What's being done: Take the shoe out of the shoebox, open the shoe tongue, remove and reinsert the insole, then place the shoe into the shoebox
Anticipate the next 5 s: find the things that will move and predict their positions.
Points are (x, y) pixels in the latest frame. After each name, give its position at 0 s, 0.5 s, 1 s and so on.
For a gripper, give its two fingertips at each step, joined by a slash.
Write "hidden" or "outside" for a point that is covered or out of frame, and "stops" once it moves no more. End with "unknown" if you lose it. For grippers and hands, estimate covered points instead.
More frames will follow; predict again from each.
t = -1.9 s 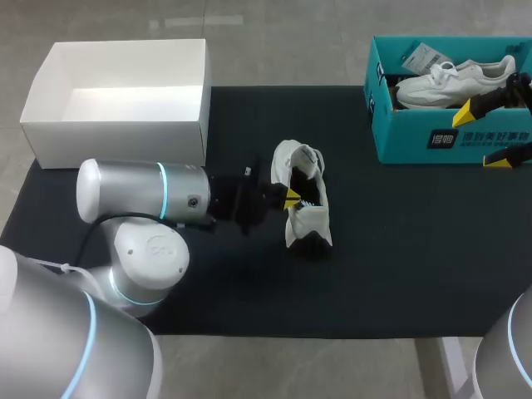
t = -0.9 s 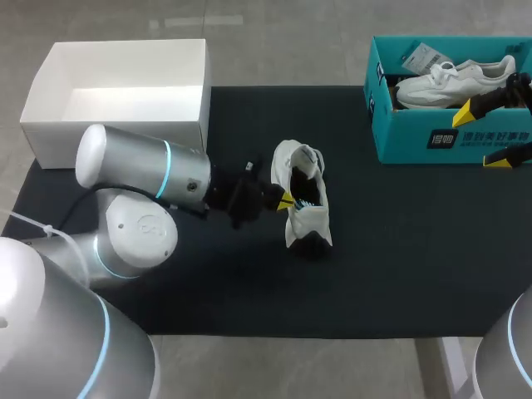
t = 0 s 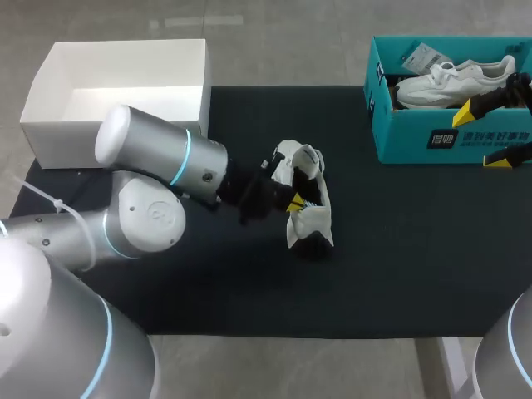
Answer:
left gripper: (303, 209)/(305, 204) (303, 209)/(307, 202) (285, 195)/(289, 191) (293, 200)/(298, 197) (295, 206)/(300, 204) (297, 211)/(303, 210) (297, 215)/(303, 214) (299, 220)/(304, 219) (305, 211)/(310, 211) (304, 215)/(309, 215) (303, 217)/(308, 217)

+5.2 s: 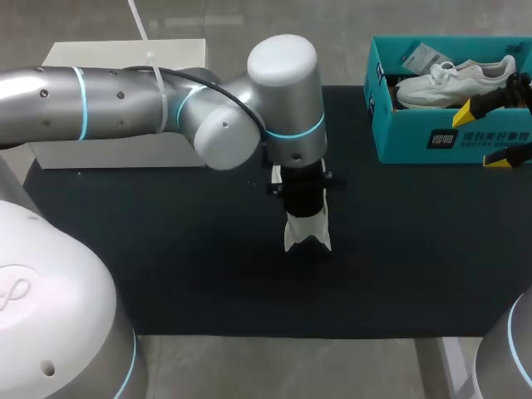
left gripper: (303, 214)/(308, 214) (307, 212)/(312, 212) (306, 207)/(314, 206) (303, 200)/(314, 199) (292, 197)/(322, 194) (284, 188)/(331, 183) (284, 166)/(327, 161) (302, 161)/(316, 160) (299, 175)/(305, 174) (296, 174)/(301, 172) (293, 173)/(299, 170)

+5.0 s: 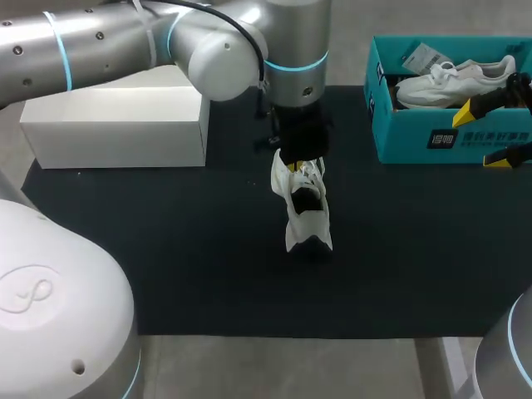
white sneaker with black trim: (303, 202) (303, 202) (303, 202) (303, 202) (303, 202) (303, 202) (300, 201) (294, 190) (290, 159) (284, 119) (278, 79)
left gripper: (293, 173)/(299, 170) (288, 189)/(295, 183) (282, 199)/(298, 177) (284, 207)/(305, 169) (294, 226)/(306, 184) (304, 245)/(307, 200) (307, 254)/(308, 220) (300, 244)/(300, 227) (283, 214)/(285, 203) (273, 173)/(275, 163) (262, 132)/(265, 122)

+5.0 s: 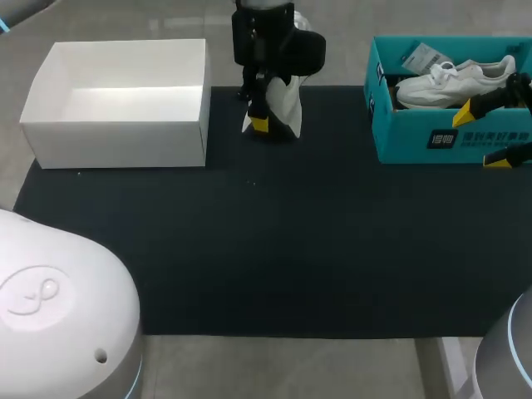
white sneaker with black trim: (278, 79) (247, 64) (194, 47) (140, 40) (92, 33) (69, 26) (67, 29) (81, 32) (94, 38) (104, 51) (104, 61)
left gripper: (262, 132)/(265, 122) (230, 110)/(234, 101) (174, 84)/(179, 77) (116, 76)/(122, 70) (66, 68)/(72, 62) (40, 57)/(47, 52) (35, 58)/(42, 53) (34, 60)/(41, 55) (30, 61)/(39, 56) (25, 61)/(35, 58) (21, 63)/(32, 61)

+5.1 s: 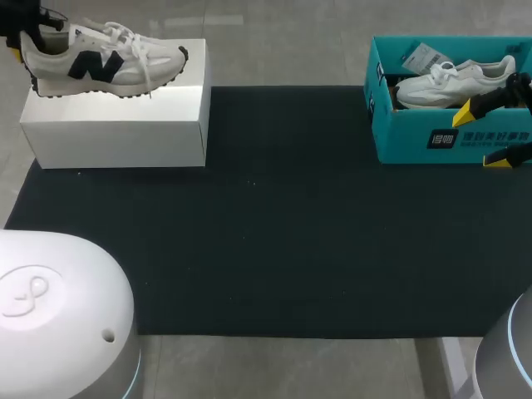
white sneaker with black trim: (103, 63) (108, 65) (116, 73) (119, 93) (120, 114) (121, 126) stops
left gripper: (21, 63)/(32, 62) (33, 58)/(42, 57) (47, 68)/(56, 67) (51, 91)/(61, 90) (52, 113)/(62, 112) (54, 127)/(65, 126) (50, 121)/(74, 122) (42, 102)/(85, 103) (39, 80)/(85, 73) (37, 67)/(83, 56) (37, 67)/(83, 56)
right gripper: (452, 126)/(483, 165) (452, 126)/(483, 165) (452, 126)/(483, 165) (452, 126)/(483, 165) (452, 126)/(483, 165) (452, 126)/(483, 165) (452, 126)/(483, 165) (452, 126)/(483, 165) (461, 122)/(495, 156) (477, 108)/(513, 133) (490, 64)/(527, 80)

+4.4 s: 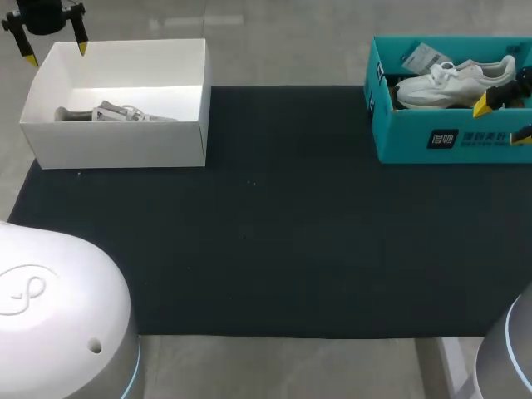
right gripper: (474, 116)/(510, 144) (487, 73)/(524, 91) (496, 42)/(530, 54) (497, 33)/(530, 44) (498, 32)/(530, 42) (498, 37)/(530, 45) (498, 50)/(530, 55) (499, 51)/(530, 54) (494, 53)/(530, 56) (493, 62)/(530, 65) (493, 72)/(530, 75)

